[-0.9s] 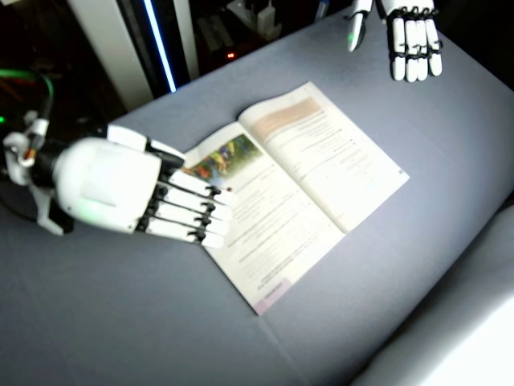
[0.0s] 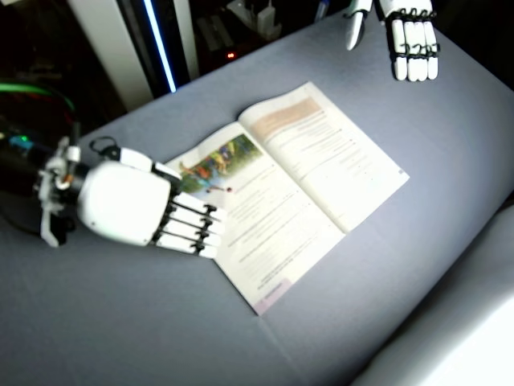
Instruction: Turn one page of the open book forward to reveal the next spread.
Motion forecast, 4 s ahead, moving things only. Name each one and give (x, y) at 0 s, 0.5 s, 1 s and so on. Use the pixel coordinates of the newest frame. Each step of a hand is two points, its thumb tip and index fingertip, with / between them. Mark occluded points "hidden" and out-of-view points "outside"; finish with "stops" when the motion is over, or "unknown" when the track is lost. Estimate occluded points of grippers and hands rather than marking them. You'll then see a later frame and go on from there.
printed book page: (247, 211) (262, 199) (302, 166) (324, 159) stops
left white robot hand: (181, 178)/(226, 215) (201, 165)/(244, 201) (249, 123)/(297, 151) (278, 80)/(321, 92) outside outside (235, 34)/(301, 54) (181, 14)/(257, 25) (149, 2)/(230, 7)
right white robot hand: (349, 48)/(401, 79) (351, 48)/(403, 78) (354, 45)/(411, 74) (372, 35)/(442, 59) (381, 36)/(450, 61) (379, 32)/(448, 56) (377, 29)/(447, 52) outside outside

